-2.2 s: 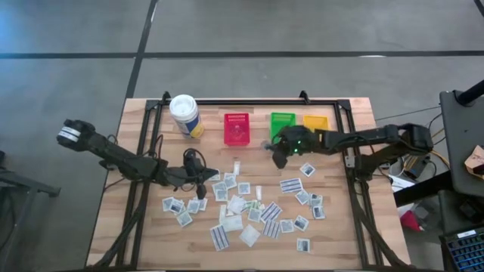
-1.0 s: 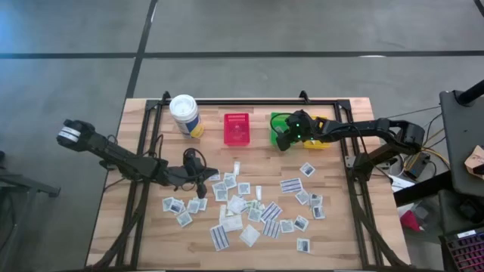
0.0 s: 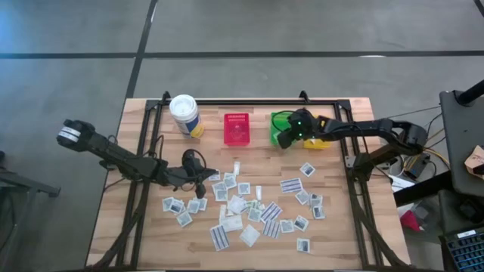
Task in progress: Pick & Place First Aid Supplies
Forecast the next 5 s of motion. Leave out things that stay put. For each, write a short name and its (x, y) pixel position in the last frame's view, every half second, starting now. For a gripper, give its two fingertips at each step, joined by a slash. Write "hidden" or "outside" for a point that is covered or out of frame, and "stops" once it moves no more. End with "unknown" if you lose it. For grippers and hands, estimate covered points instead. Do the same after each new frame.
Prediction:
robot's left gripper: (215, 171)/(215, 171) (216, 171)/(216, 171) (216, 174)/(216, 174) (216, 182)/(216, 182) (220, 191)/(220, 191) (234, 200)/(234, 201) (233, 206)/(233, 206) (228, 205)/(228, 205) (228, 201)/(228, 201) (230, 200)/(230, 200) (223, 223)/(223, 223)
robot's right gripper: (280, 135)/(284, 132) (284, 133)/(287, 131) (278, 156)/(279, 154) (279, 171)/(280, 169) (279, 183)/(279, 181) (282, 190)/(282, 188) (278, 197)/(279, 195) (269, 203)/(269, 201) (262, 198)/(262, 196) (260, 202)/(260, 200) (257, 207)/(257, 205)

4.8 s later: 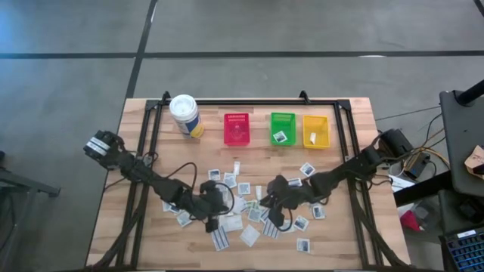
blue-striped bandage pack: (219, 237) (219, 237) (219, 237) (221, 235) (224, 221) (227, 209) stops
white rectangular bandage pack: (232, 223) (232, 223) (232, 223) (233, 222) (237, 212) (239, 204) stops
white square gauze packet: (237, 205) (237, 205) (237, 205) (237, 204) (241, 196) (245, 189) stops
narrow white bandage strip: (222, 214) (222, 214) (222, 214) (223, 213) (226, 203) (228, 194) stops
small square wipe packet: (222, 195) (222, 195) (222, 195) (222, 195) (222, 190) (223, 185) stops
robot's left gripper: (228, 210)/(228, 211) (216, 234)/(216, 234) (216, 235)/(216, 235) (215, 231)/(215, 231) (220, 215)/(220, 215) (222, 206)/(222, 206) stops
robot's right gripper: (260, 205)/(261, 203) (253, 209)/(253, 207) (248, 207)/(249, 205) (249, 207)/(250, 205) (248, 203)/(249, 201) (247, 198)/(247, 196) (246, 197)/(247, 193) (240, 203)/(243, 199) (235, 208)/(238, 203) (236, 212)/(239, 207) (236, 208)/(239, 204)

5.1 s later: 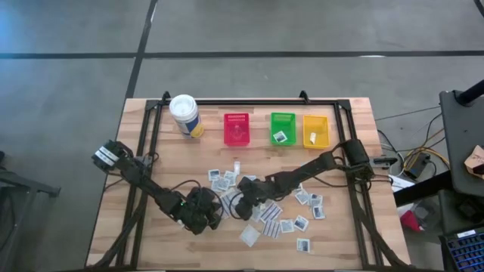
white rectangular bandage pack: (240, 200) (242, 197) (247, 193) (251, 191) (252, 190) hidden hidden hidden hidden hidden (252, 190)
white square gauze packet: (246, 187) (249, 184) (254, 180) (258, 178) stops
small square wipe packet: (250, 181) (253, 178) (260, 173) stops
robot's left gripper: (221, 206)/(221, 206) (221, 206)/(221, 206) (222, 207)/(222, 207) (224, 206)/(224, 206) (225, 218)/(225, 218) (224, 217)/(224, 217) (222, 211)/(222, 211) (220, 210)/(220, 210) (225, 210)/(225, 210) stops
robot's right gripper: (238, 206)/(241, 202) (242, 202)/(245, 198) (248, 196)/(251, 192) (248, 197)/(251, 192) (246, 206)/(248, 201) (238, 211)/(241, 205) (234, 204)/(238, 199) (231, 204)/(235, 199) (232, 206)/(236, 201) (235, 208)/(239, 203) (240, 215)/(244, 211)

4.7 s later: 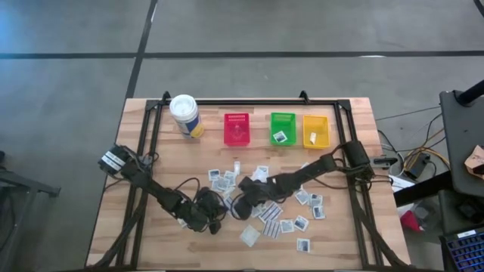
blue-striped bandage pack: (231, 206) (231, 207) (232, 208) (232, 208) (232, 208) (234, 210) (235, 211) (236, 206) (240, 190) (243, 175) (242, 153)
robot's left gripper: (226, 211)/(226, 211) (226, 211)/(226, 211) (226, 211)/(226, 211) (227, 211)/(227, 211) (229, 213)/(229, 213) (229, 213)/(229, 213) (230, 212)/(230, 212) (227, 208)/(227, 208) (220, 186)/(220, 186) (219, 171)/(219, 171) (220, 156)/(220, 156)
robot's right gripper: (237, 210)/(241, 205) (241, 218)/(245, 214) (241, 217)/(245, 213) (240, 217)/(244, 214) (241, 216)/(243, 214) (242, 215)/(242, 215) (242, 215)/(242, 215) (242, 214)/(242, 214) (244, 208)/(244, 208) (251, 184)/(251, 184) (248, 159)/(248, 159)

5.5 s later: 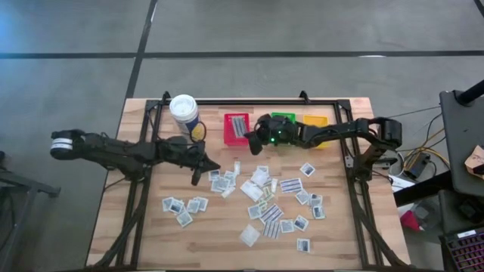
blue-striped bandage pack: (239, 127) (241, 119) (236, 113) (235, 119) (234, 125) (234, 131) (235, 134) stops
robot's left gripper: (220, 167)/(220, 167) (220, 166)/(220, 166) (220, 164)/(220, 164) (216, 171)/(216, 171) (216, 172)/(216, 172) (216, 171)/(216, 171) (216, 171)/(216, 171) (216, 171)/(216, 171) (214, 181)/(214, 181) (213, 186)/(213, 186) (213, 187)/(213, 187)
robot's right gripper: (245, 135)/(245, 135) (246, 128)/(246, 127) (240, 123)/(240, 123) (237, 129)/(237, 129) (237, 137)/(238, 137) (237, 137)/(237, 137) (238, 137)/(238, 136) (237, 134)/(240, 131) (240, 159)/(242, 156) (249, 179)/(250, 176) (263, 185)/(265, 183)

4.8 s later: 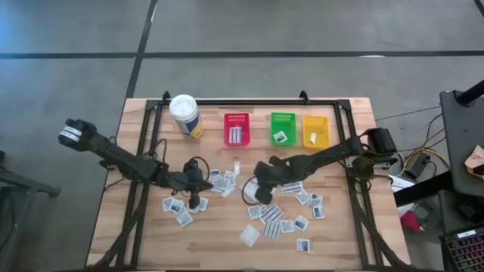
robot's left gripper: (213, 186)/(213, 186) (213, 184)/(213, 184) (220, 188)/(220, 188) stops
robot's right gripper: (259, 184)/(260, 182) (252, 187)/(253, 184) (241, 182)/(243, 178) (231, 183)/(233, 178) (226, 184)/(227, 178) (225, 180)/(227, 175) (225, 180)/(227, 176) (227, 183)/(229, 180) (227, 183)/(229, 181) stops

